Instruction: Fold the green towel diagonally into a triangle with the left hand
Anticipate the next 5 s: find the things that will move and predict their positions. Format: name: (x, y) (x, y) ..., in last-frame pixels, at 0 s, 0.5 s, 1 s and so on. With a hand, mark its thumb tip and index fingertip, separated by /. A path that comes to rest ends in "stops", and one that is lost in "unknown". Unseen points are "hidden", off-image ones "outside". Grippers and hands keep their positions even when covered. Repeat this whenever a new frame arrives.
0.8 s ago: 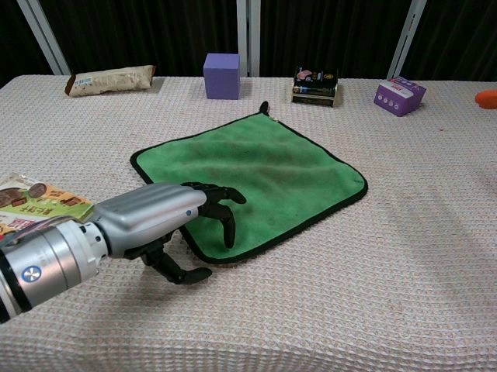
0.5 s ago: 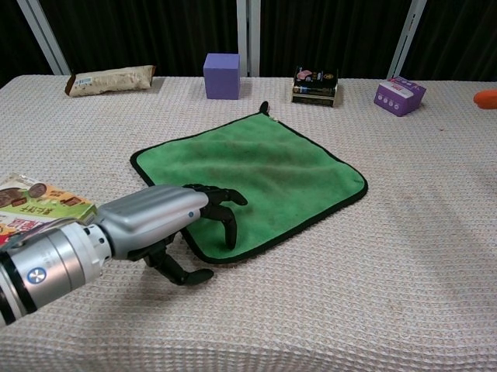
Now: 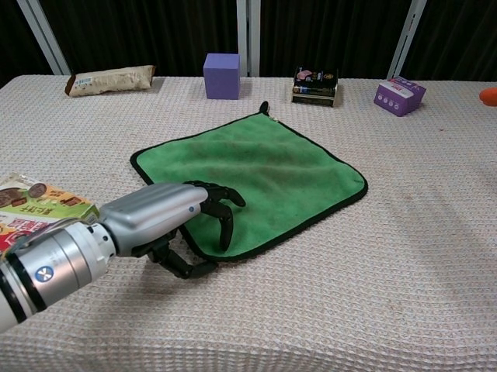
green towel with grey underside: (248, 183) (248, 179) (248, 185) (246, 188) (244, 179) (247, 171) (246, 167) stops
left robot hand: (215, 265)/(224, 248) (214, 249)/(216, 239) (211, 230)/(218, 217) (216, 198)/(227, 184) (246, 139)/(253, 130) (263, 128)/(269, 118) (270, 125)/(275, 116) (262, 124)/(274, 99) (269, 162)/(303, 138) (288, 204)/(336, 183) (327, 216)/(349, 198)

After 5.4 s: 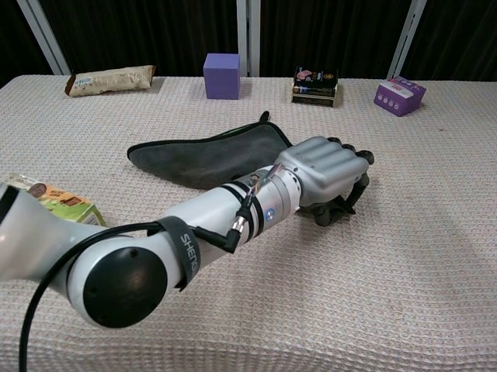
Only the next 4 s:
green towel with grey underside: (244, 166) (255, 169) (268, 171) (253, 163) (235, 159) (227, 160) (222, 161) stops
left robot hand: (342, 213)/(348, 206) (370, 207)/(374, 199) (373, 185)/(382, 174) (297, 134)/(312, 118) (209, 128)/(221, 113) (185, 143)/(199, 124) (157, 142)/(172, 113) (99, 92)/(107, 46) outside

